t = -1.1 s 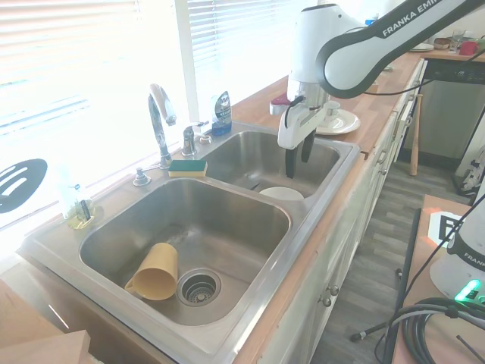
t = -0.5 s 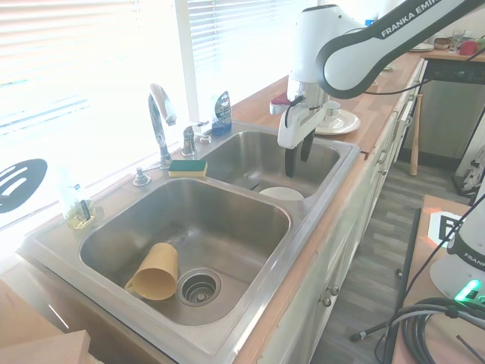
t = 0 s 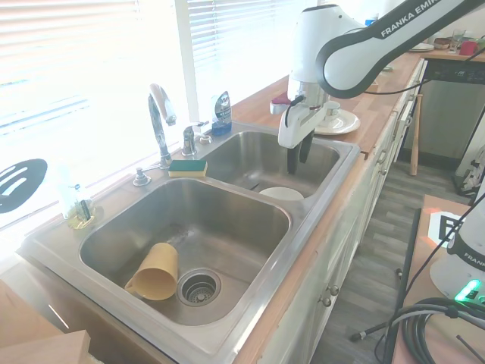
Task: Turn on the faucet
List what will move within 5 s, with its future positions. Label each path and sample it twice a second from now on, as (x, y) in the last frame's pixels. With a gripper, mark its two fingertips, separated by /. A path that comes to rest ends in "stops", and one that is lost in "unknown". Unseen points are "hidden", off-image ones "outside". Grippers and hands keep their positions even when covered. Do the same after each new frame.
chrome faucet handle: (194, 127) (194, 127) (194, 127) (194, 127) (194, 127) (193, 127) (189, 125) (185, 123) stops
gripper: (304, 162)/(294, 174) (302, 164)/(296, 171) (296, 167)/(296, 168) (257, 161)/(257, 161) (218, 150)/(218, 150) (206, 145)/(206, 145) (193, 139)/(193, 139) (188, 127)/(188, 127) (187, 121)/(187, 121) (191, 120)/(191, 120) (222, 150)/(222, 150)

